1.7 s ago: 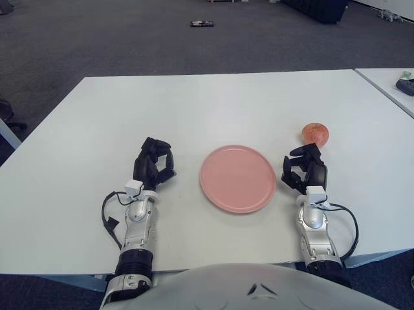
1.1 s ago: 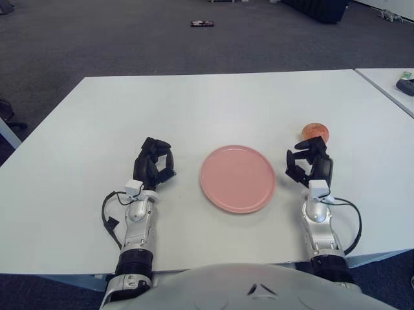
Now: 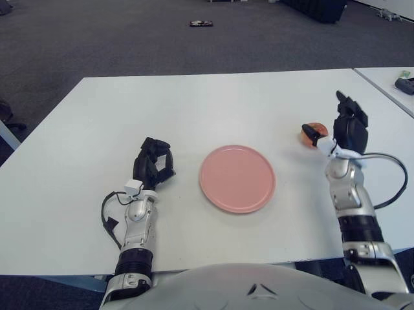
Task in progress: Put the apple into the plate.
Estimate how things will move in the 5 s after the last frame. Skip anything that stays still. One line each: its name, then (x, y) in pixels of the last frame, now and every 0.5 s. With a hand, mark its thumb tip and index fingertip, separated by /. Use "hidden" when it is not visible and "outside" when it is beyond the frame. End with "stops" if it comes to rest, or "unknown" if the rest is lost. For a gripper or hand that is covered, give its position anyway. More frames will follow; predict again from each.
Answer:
red apple: (315, 135) (315, 135) (315, 135) (315, 134) (314, 134) (311, 134) (311, 134) (314, 135) (315, 135) (316, 134) (312, 121)
right robot hand: (303, 125)/(338, 92) (303, 125)/(336, 90) (301, 129)/(331, 94) (297, 139)/(320, 105) (292, 142)/(310, 110) (287, 140)/(302, 113) (290, 137)/(300, 121) (294, 134)/(306, 121) (294, 135)/(307, 121) (298, 134)/(310, 120) (295, 122)/(307, 106)

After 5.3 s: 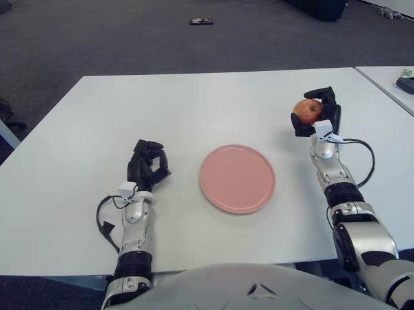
red apple: (308, 112) (289, 109) (256, 129) (249, 141) (243, 154) (232, 174) (220, 173) (226, 172) (243, 165) (247, 152) (234, 162)
right robot hand: (292, 114)/(305, 96) (278, 117)/(283, 92) (250, 146)/(243, 114) (246, 162)/(233, 128) (242, 177)/(223, 142) (240, 189)/(211, 146) (240, 191)/(211, 134) (241, 193)/(210, 129) (242, 191)/(212, 127) (245, 166)/(234, 100) (275, 136)/(270, 107)

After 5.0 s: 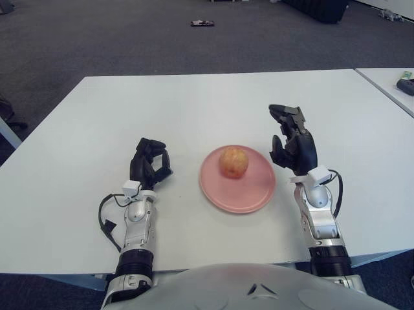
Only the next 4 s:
red apple: (234, 162) (232, 167) (231, 172) (242, 168) (247, 159) (249, 155) (247, 165) (241, 171) (236, 172)
right robot hand: (275, 136)/(270, 107) (282, 139)/(280, 122) (290, 141)/(290, 137) (286, 150)/(286, 147) (285, 156)/(285, 153) stops

